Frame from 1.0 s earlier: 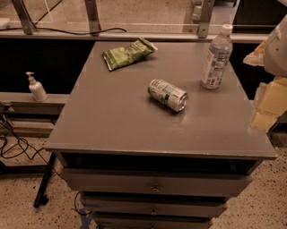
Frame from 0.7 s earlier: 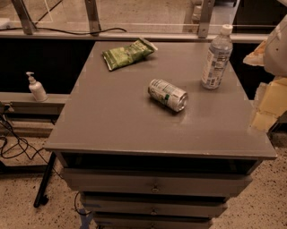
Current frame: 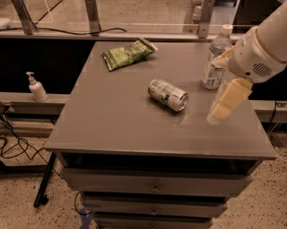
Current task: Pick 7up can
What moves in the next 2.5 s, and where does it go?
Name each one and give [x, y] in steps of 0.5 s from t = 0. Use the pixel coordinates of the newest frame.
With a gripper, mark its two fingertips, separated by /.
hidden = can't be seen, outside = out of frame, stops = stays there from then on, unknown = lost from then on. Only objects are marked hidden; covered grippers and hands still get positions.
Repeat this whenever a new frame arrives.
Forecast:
silver and green 7up can: [168, 95] [168, 95] [168, 95] [168, 95] [167, 93] [173, 90]
robot gripper: [212, 122]/[217, 99] [193, 119]/[199, 99] [180, 115]/[187, 96] [169, 111]/[178, 94] [165, 105]/[172, 91] [173, 101]/[179, 88]

